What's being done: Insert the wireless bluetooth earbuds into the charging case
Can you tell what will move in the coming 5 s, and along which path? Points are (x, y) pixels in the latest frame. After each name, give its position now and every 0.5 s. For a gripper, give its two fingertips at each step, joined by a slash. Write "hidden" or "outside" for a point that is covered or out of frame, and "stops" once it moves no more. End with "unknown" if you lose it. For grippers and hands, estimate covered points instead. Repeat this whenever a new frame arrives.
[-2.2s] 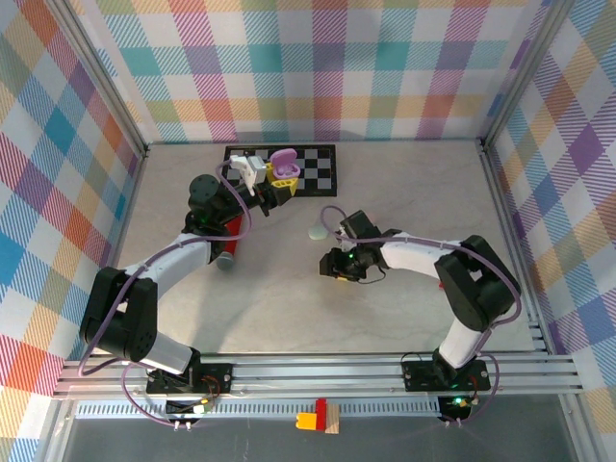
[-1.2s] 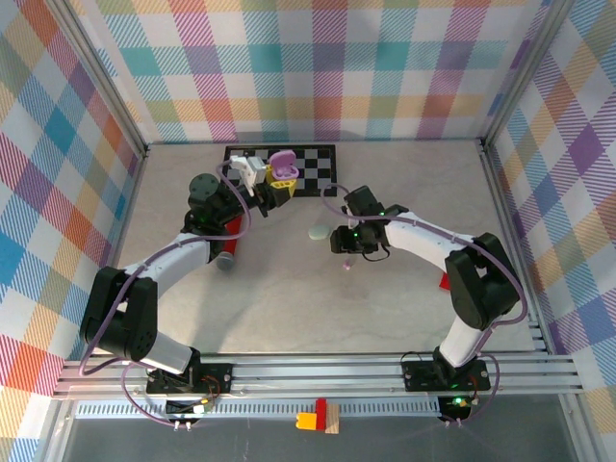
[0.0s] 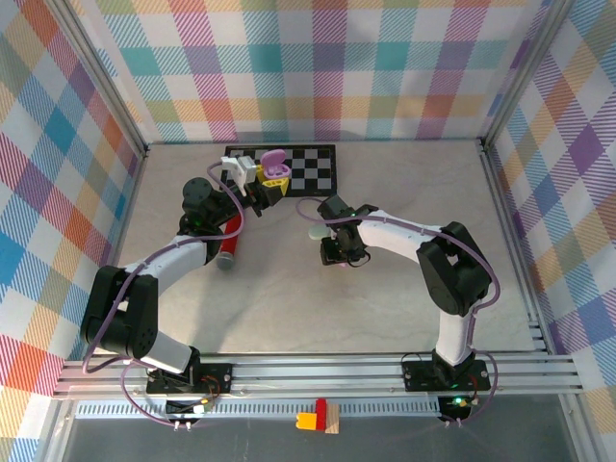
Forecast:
purple charging case: (275, 165) (273, 164) (271, 163) (269, 162) (270, 164) (271, 166) (290, 179) (309, 193) (328, 207) stops
purple earbud: (346, 263) hidden hidden hidden hidden hidden hidden hidden (334, 212) stops
robot's left gripper: (279, 169)/(286, 178) (274, 166)/(281, 175) (274, 166)/(280, 174) (273, 166)/(280, 174) (273, 166)/(280, 175) (278, 170)/(284, 179) (312, 198)/(316, 209) (331, 212)/(334, 224) stops
robot's right gripper: (328, 260)/(341, 259) (332, 264)/(343, 257) (340, 266)/(347, 258) (342, 266)/(348, 260) (343, 263)/(347, 259) (341, 231)/(347, 229) (339, 210)/(343, 210) (336, 206)/(340, 206) (338, 205)/(341, 206) stops

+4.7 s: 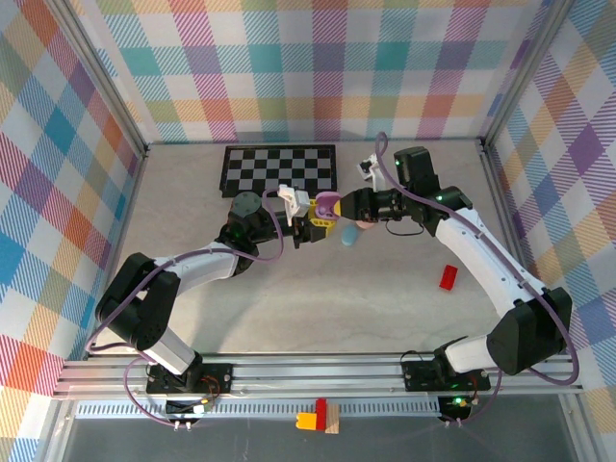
purple charging case: (328, 206) (328, 205) (328, 204) (328, 207) (328, 205) (330, 204) (332, 203) (341, 228) (354, 269) stops
robot's left gripper: (333, 210)/(336, 222) (333, 209)/(336, 221) (332, 208)/(336, 220) (332, 208)/(336, 219) (332, 204)/(336, 216) (331, 201)/(335, 213) (328, 192)/(337, 216) (319, 217)/(331, 250) (313, 241)/(326, 272) (299, 239)/(314, 268) (223, 225)/(255, 239)
robot's right gripper: (336, 209)/(341, 210) (337, 203)/(348, 204) (328, 179)/(338, 178) (327, 202)/(334, 203) (337, 196)/(346, 203) (326, 197)/(327, 207) (326, 196)/(327, 201) (343, 226)/(347, 231) (351, 265)/(356, 269) (358, 244)/(381, 254) (402, 215)/(436, 215)

